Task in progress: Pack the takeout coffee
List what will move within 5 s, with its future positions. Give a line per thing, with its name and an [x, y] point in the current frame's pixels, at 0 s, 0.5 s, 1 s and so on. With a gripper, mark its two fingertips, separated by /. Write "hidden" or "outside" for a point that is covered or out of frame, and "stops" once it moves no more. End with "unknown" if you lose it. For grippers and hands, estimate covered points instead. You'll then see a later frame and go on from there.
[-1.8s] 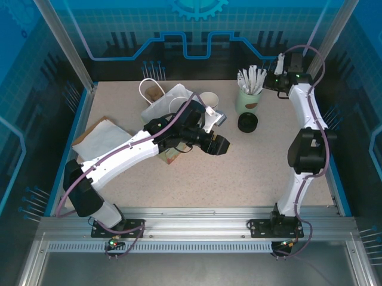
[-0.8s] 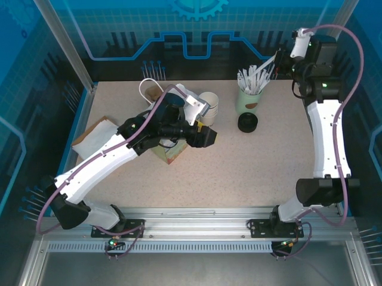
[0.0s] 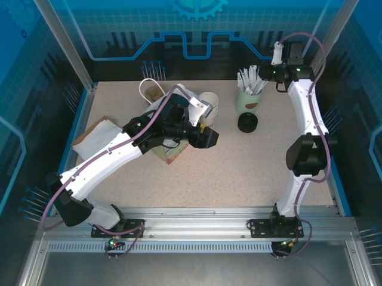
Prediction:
white paper-wrapped straw: [256, 88] [261, 94] [261, 94] [261, 94] [266, 86] [222, 73] [199, 87] hidden hidden hidden hidden
robot's left gripper: [208, 130]/[219, 137] [208, 131]/[219, 137] [208, 131]/[219, 138] [209, 131]/[219, 138] [209, 131]/[219, 138] [165, 110]/[180, 114] [144, 113]/[160, 115] [145, 115]/[161, 116] [112, 122]/[127, 115] [107, 144]/[119, 132] [100, 147]/[112, 137]
robot's right gripper: [261, 71]/[266, 71] [264, 78]/[272, 80] [264, 82]/[277, 85] [268, 93]/[276, 94] [274, 92]/[275, 92] [252, 78]/[252, 78] [218, 89]/[218, 89] [201, 91]/[204, 90] [206, 94]/[216, 89] [211, 109]/[223, 102] [211, 107]/[224, 100]

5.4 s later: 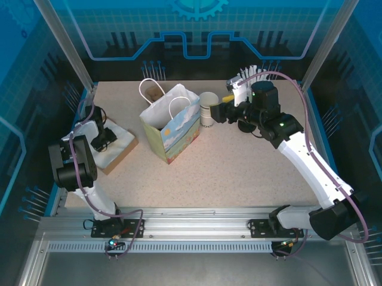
white paper napkin: [105, 143] [105, 143] [105, 143] [106, 142] [108, 142] [110, 142] [111, 142] [111, 142] [111, 142] [107, 139] [105, 114]
robot's left gripper: [103, 147]/[111, 141] [106, 145]/[108, 143] [103, 138]/[103, 138] [91, 125]/[91, 125] [97, 130]/[98, 130] [105, 141]/[114, 134] [118, 126]/[130, 119] [118, 124]/[128, 119] [121, 122]/[124, 121] [118, 117]/[118, 117] [90, 93]/[91, 93]
robot's right gripper: [211, 107]/[223, 100] [210, 108]/[222, 101] [209, 107]/[222, 100] [209, 107]/[221, 100] [206, 108]/[219, 101] [205, 110]/[217, 103] [203, 112]/[215, 105] [202, 113]/[215, 106] [202, 113]/[215, 106] [202, 113]/[215, 106] [205, 111]/[218, 104]

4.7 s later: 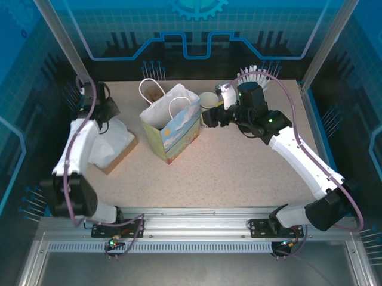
white paper napkin: [104, 136] [105, 98] [138, 82] [160, 72] [161, 84] [159, 92] [157, 98] [158, 99] [155, 102] [161, 102] [167, 101]
robot's left gripper: [107, 110]/[108, 110] [92, 74]/[92, 74] [147, 57]/[147, 57] [161, 55]/[161, 55] [158, 71]/[159, 72] [156, 75]/[156, 75] [160, 82]/[160, 82] [158, 82]/[158, 82] [157, 74]/[158, 74] [163, 63]/[163, 63] [168, 76]/[168, 76]
robot's right gripper: [203, 113]/[216, 107] [207, 110]/[221, 103] [212, 110]/[226, 102] [213, 110]/[229, 102] [212, 111]/[227, 103] [210, 111]/[225, 104] [208, 113]/[222, 105] [206, 113]/[221, 106] [203, 114]/[218, 107] stops

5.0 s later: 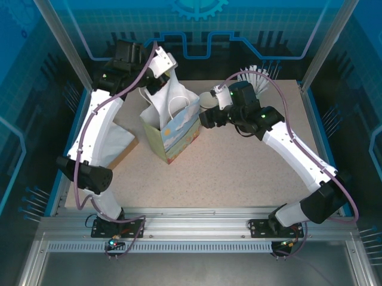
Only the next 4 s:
white paper napkin: [167, 101] [168, 112] stops
robot's left gripper: [168, 75]/[168, 76] [160, 85]/[164, 89] [137, 100]/[153, 104] [106, 137]/[126, 127] [111, 134]/[131, 128] [121, 134]/[141, 132] stops
robot's right gripper: [201, 116]/[216, 108] [202, 116]/[216, 108] [213, 113]/[231, 106] [257, 119]/[282, 119] [263, 133]/[286, 134] [257, 123]/[279, 122] [256, 121]/[277, 120] [258, 120]/[280, 119] [247, 134]/[267, 131]

